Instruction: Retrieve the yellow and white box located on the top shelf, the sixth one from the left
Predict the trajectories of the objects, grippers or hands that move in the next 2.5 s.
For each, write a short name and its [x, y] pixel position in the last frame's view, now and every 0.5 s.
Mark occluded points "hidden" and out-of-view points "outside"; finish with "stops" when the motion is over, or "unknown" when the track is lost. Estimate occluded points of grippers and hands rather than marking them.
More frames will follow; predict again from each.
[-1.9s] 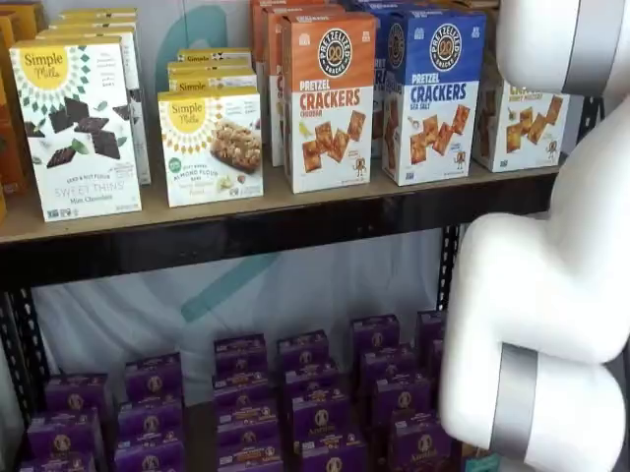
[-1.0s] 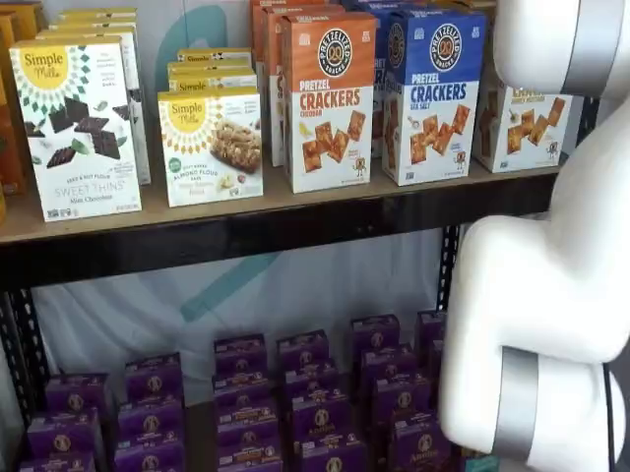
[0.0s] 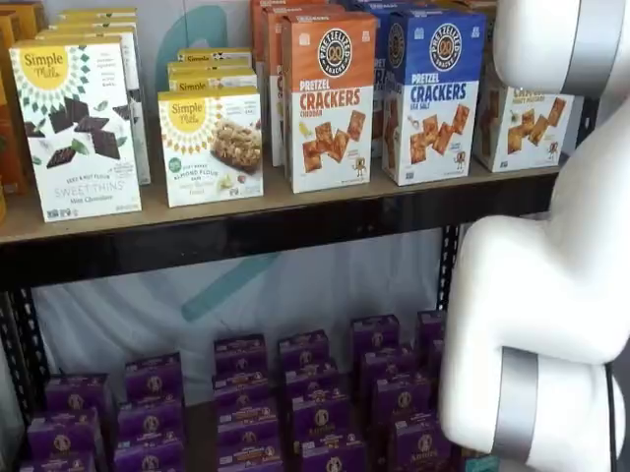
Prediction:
yellow and white pretzel cracker box: [526, 90] [529, 88] [533, 86] [537, 98] [541, 114] [545, 130]

